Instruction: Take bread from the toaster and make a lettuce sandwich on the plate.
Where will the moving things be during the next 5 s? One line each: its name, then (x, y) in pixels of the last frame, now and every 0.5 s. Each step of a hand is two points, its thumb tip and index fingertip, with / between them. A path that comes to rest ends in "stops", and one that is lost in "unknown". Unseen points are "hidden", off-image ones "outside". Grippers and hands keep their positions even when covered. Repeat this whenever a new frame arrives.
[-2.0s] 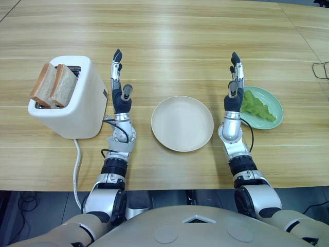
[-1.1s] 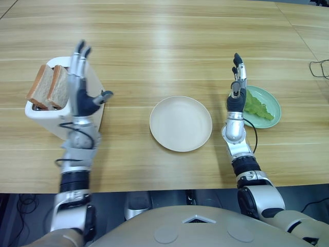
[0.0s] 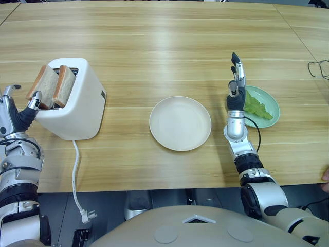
white bread slice: (46, 89) (49, 87) (44, 84) (65, 58) (118, 81) (177, 118) (185, 125) stops
green lettuce leaf: (253, 105) (253, 105) (253, 105) (253, 105) (253, 105) (253, 105) (253, 105) (254, 105) (256, 101) (232, 105) (200, 113)
left robot hand: (39, 92)/(20, 86) (45, 89)/(34, 85) (36, 80)/(26, 78) (36, 55)/(32, 48) (94, 74)/(90, 68) (165, 106)/(161, 101) (176, 116)/(172, 97) (172, 113)/(167, 85) (167, 109)/(161, 81) (137, 103)/(115, 74) (101, 97)/(59, 65)
right robot hand: (232, 83)/(234, 53) (233, 82)/(234, 53) (232, 81)/(234, 53) (233, 81)/(236, 55) (247, 80)/(255, 58) (263, 78)/(278, 62) (251, 95)/(273, 82) (251, 109)/(265, 101) (259, 107)/(266, 100) (236, 111)/(240, 102) (205, 119)/(206, 106)

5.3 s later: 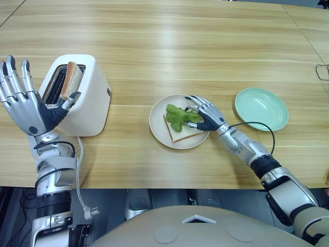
white bread slice: (68, 86) (69, 85) (69, 83) (65, 78) (78, 44) (179, 109) (181, 115) (182, 119) (181, 121) (180, 122) (178, 120)
left robot hand: (80, 93)/(25, 60) (74, 91)/(37, 69) (68, 89)/(49, 79) (58, 81)/(47, 78) (53, 50)/(45, 43) (167, 96)/(164, 90) (170, 101)/(166, 97) (172, 106)/(167, 102) (173, 108)/(168, 104) (160, 98)/(148, 79) (151, 97)/(141, 76)
right robot hand: (187, 123)/(186, 109) (190, 123)/(189, 104) (192, 123)/(192, 99) (192, 119)/(194, 92) (200, 105)/(209, 74) (231, 90)/(253, 47) (218, 118)/(222, 80) (202, 143)/(192, 109) (183, 152)/(170, 125) (182, 152)/(169, 128) (184, 138)/(175, 115)

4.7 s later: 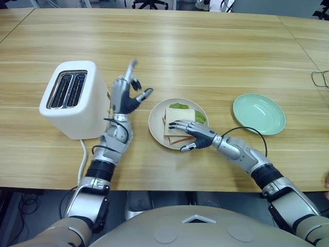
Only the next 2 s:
white bread slice: (180, 126) (179, 125) (179, 125) (175, 109) (170, 91)
white bread slice: (179, 122) (178, 119) (178, 119) (176, 105) (170, 87)
green lettuce leaf: (183, 115) (182, 115) (182, 115) (175, 98) (170, 81)
round beige plate: (178, 123) (177, 122) (177, 122) (173, 104) (168, 87)
left robot hand: (152, 90)/(136, 61) (151, 101)/(145, 85) (153, 161)/(156, 157) (168, 139)/(169, 133) (163, 115)/(163, 109)
right robot hand: (181, 150)/(169, 128) (187, 129)/(178, 107) (202, 161)/(197, 157) (190, 133)/(189, 128) (181, 116)/(181, 111)

